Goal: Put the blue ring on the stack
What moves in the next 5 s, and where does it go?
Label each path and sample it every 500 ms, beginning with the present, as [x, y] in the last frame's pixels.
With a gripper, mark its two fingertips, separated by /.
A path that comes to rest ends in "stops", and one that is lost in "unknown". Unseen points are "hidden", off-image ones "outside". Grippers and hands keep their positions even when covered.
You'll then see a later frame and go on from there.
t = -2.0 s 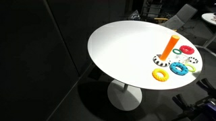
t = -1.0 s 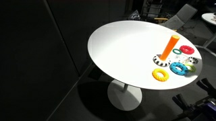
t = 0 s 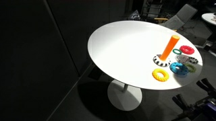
gripper: outside/[206, 51] [215, 50]/[203, 53] [206, 55]/[195, 58] [200, 59]/[191, 63] [194, 61]/[187, 65] [188, 61]/[181, 66] [184, 62]/[178, 66] [183, 62]/[178, 65] [183, 61]/[177, 65] [183, 60]/[177, 64] [182, 62]/[177, 66]

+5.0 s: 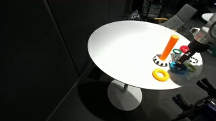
blue ring: [178, 68] [178, 68] [178, 68] [181, 64] [184, 61] [186, 56] [189, 47] [192, 37] [189, 32] [186, 28] [185, 27]
gripper: [182, 62]/[177, 66] [182, 62]/[177, 66] [182, 63]/[178, 66] [181, 64]/[179, 66] [184, 62]/[182, 63] [191, 54]/[188, 56] [195, 46]/[192, 47] [197, 36]/[193, 37] [195, 31]/[191, 32] [193, 27]/[189, 28] [192, 26]/[188, 26]

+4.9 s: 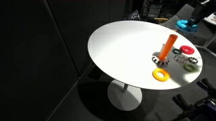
blue ring: [187, 27] [181, 28] [179, 32] [177, 34] [174, 35] [175, 36] [165, 50] [161, 56] stops
gripper: [193, 26]/[189, 26] [188, 27]/[184, 28] [185, 31]/[181, 31] [183, 33]/[179, 34] [180, 34]/[177, 34] [181, 34]/[178, 35] [184, 33]/[178, 35] [190, 32]/[180, 35] [198, 32]/[188, 35] [210, 29]/[200, 32] outside/[213, 27]

